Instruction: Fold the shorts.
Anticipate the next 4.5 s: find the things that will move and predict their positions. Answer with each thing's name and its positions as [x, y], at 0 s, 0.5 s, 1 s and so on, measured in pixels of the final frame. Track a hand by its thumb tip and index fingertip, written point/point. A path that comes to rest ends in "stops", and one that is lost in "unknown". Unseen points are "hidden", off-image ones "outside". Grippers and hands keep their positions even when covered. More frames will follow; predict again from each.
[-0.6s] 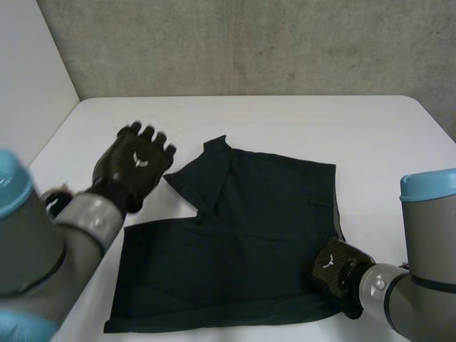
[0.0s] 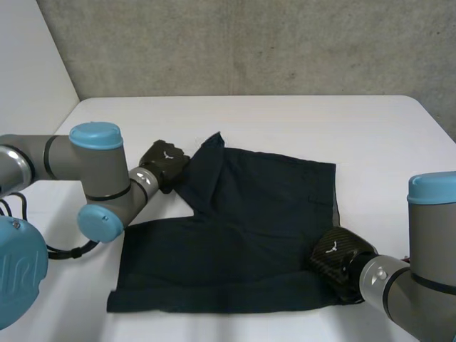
dark green shorts: [237, 236] [237, 215] [237, 194] [237, 173] [241, 175] [245, 178] [248, 178] [250, 184] [252, 190] [251, 194]
left robot hand: [177, 183]/[189, 167] [172, 162]/[182, 146] [167, 140]/[175, 126] [162, 119]/[167, 105] [166, 141]/[173, 121] [170, 164]/[178, 137] [163, 167]/[173, 130] [153, 167]/[162, 111] [203, 155]/[212, 114] [218, 181]/[225, 159]
right robot hand: [316, 279]/[308, 261] [315, 231]/[308, 216] [314, 184]/[308, 171] [313, 137]/[308, 127] [316, 165]/[310, 152] [320, 193]/[312, 177] [297, 197]/[289, 183] [216, 204]/[205, 193] [261, 184]/[243, 149] [292, 186]/[275, 154]

